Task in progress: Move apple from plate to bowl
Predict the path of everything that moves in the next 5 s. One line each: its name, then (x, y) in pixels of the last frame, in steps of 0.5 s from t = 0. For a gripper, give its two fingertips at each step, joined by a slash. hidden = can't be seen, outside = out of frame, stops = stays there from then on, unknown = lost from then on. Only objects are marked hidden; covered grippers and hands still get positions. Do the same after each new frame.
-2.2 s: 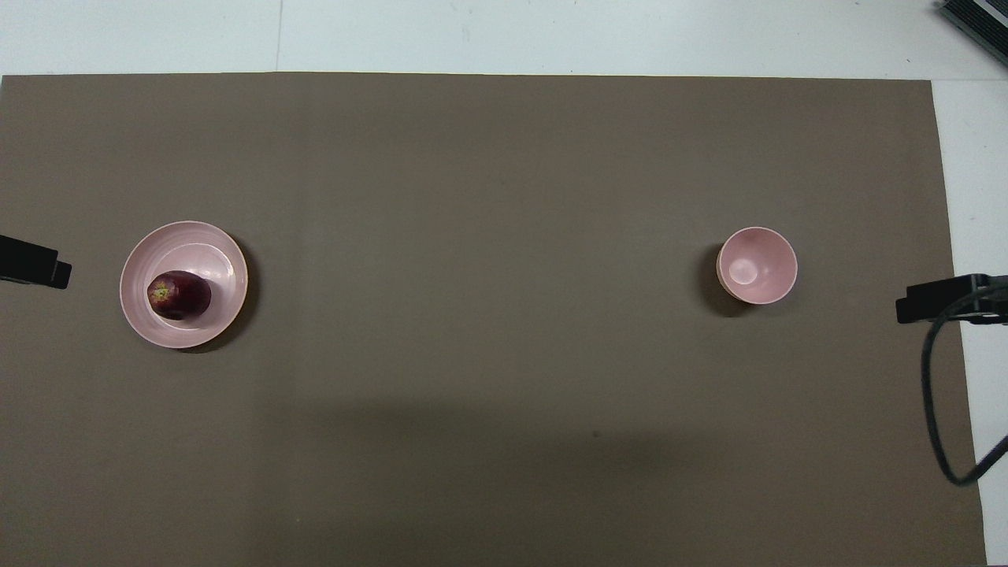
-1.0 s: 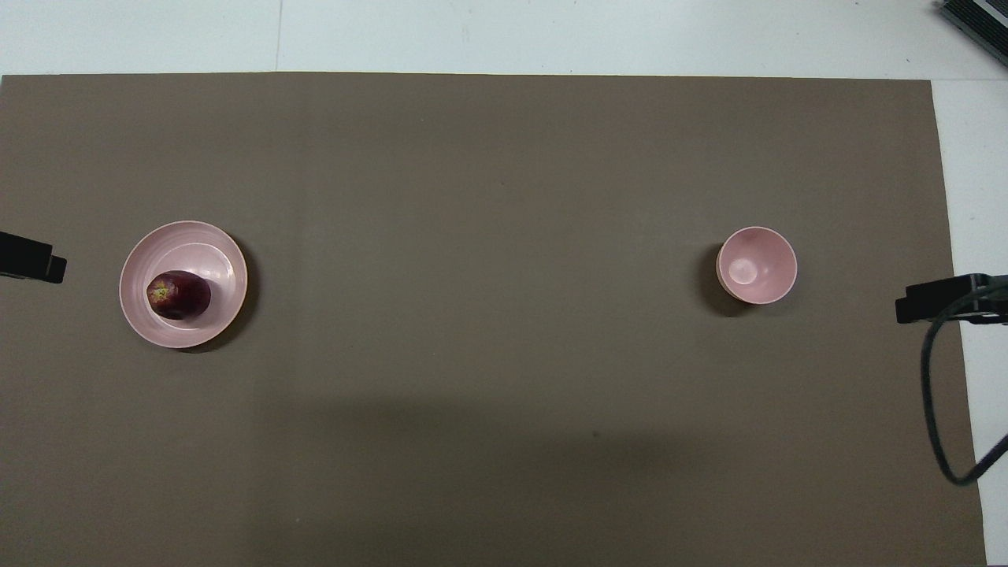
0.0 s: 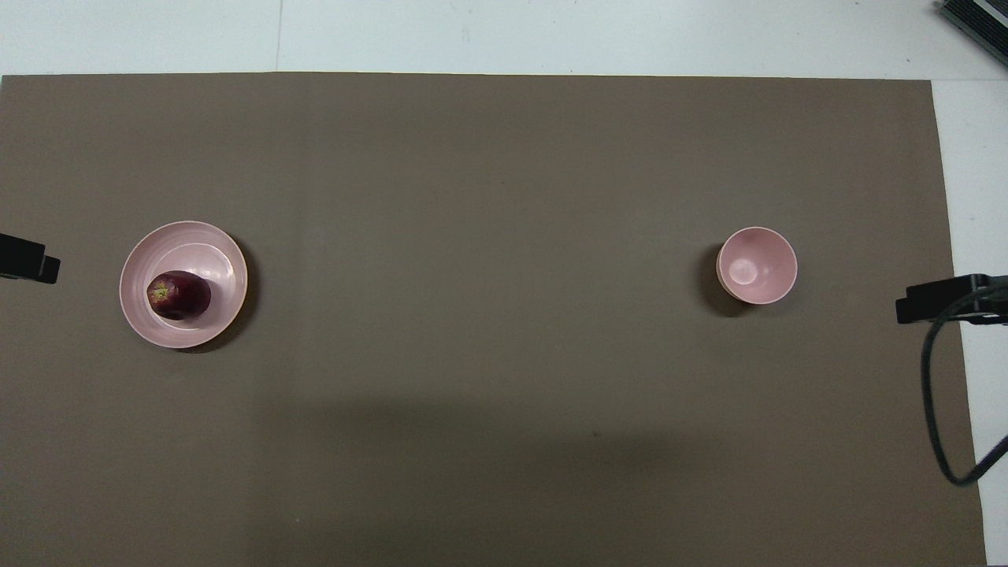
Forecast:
dark red apple: (180, 294) (180, 294) (180, 294) (180, 294) (180, 294) (180, 294) (180, 294) (180, 294) (181, 290) (220, 266) (283, 234)
robot's left gripper: (48, 270)/outside (33, 272)/outside (38, 281)/outside (48, 267)/outside (113, 255)/(31, 252) (156, 272)/(86, 269) (191, 290)/(129, 288) (192, 292)/(133, 291) (195, 288)/(154, 287) (207, 261)/(166, 261) (292, 225)/(266, 238)
robot's right gripper: (1003, 314)/(905, 312) (1003, 314)/(905, 312) (1003, 314)/(905, 312) (1003, 314)/(905, 312) (1003, 314)/(905, 312) (1003, 314)/(905, 312) (1003, 314)/(905, 312) (1003, 314)/(905, 312) (1003, 314)/(905, 312) (1003, 314)/(905, 312) (990, 334)/(892, 335)

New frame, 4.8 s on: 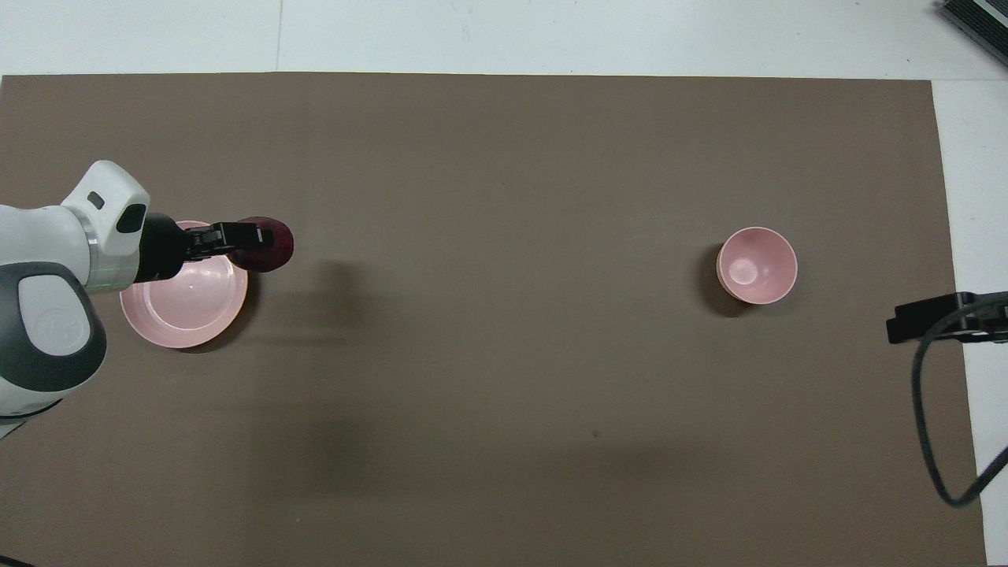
dark red apple: (260, 244) (335, 216) (406, 218) (453, 229) (472, 235) (474, 236) (475, 236) (476, 237) (480, 236) (536, 217) (633, 211)
robot's left gripper: (268, 235)/(236, 243) (333, 201)/(318, 221) (402, 206)/(389, 222) (455, 220)/(441, 233) (471, 229)/(456, 240) (472, 228)/(457, 239) (471, 227)/(455, 238) (473, 228)/(457, 239) (473, 228)/(456, 239) (468, 223)/(444, 239) (446, 207)/(418, 224)
robot's right gripper: (994, 332)/(896, 332) (954, 336)/(864, 334) (823, 313)/(750, 281) (714, 280)/(668, 215) (604, 245)/(582, 163) (517, 255)/(501, 173) (499, 266)/(480, 185) (484, 277)/(464, 198) (480, 269)/(464, 208) (539, 240)/(524, 181) (642, 232)/(611, 187)

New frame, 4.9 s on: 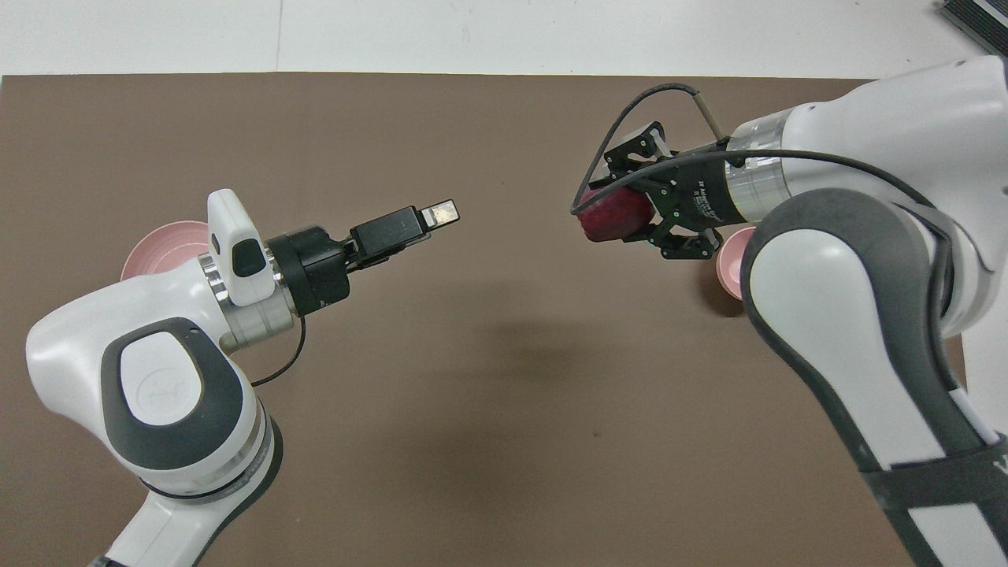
dark red apple: (616, 211) (724, 210) (774, 200) (763, 213) (758, 241) (756, 259) (753, 265) stops
robot's left gripper: (452, 210)/(426, 227) (436, 224)/(393, 227) (363, 211)/(313, 209) (326, 211)/(273, 205) (327, 213)/(274, 208) (323, 227)/(269, 217) (239, 232)/(180, 222) (133, 238)/(60, 218) (27, 271)/outside (33, 286)/outside (44, 298)/outside
robot's right gripper: (624, 232)/(595, 184) (760, 223)/(716, 207) (810, 194)/(764, 192) (780, 207)/(737, 207) (781, 242)/(739, 242) (781, 255)/(739, 254) (777, 266)/(735, 265) (786, 262)/(732, 261) (798, 247)/(741, 245) (859, 248)/(790, 245) (966, 290)/(878, 284)

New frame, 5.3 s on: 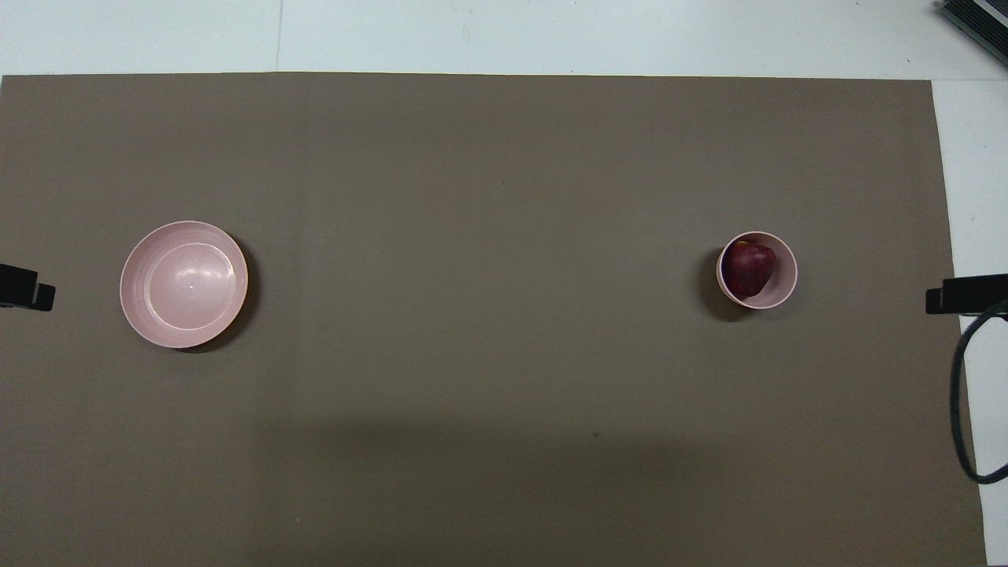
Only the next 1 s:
robot's right gripper: outside/(934, 302) outside/(941, 286) outside/(941, 274)

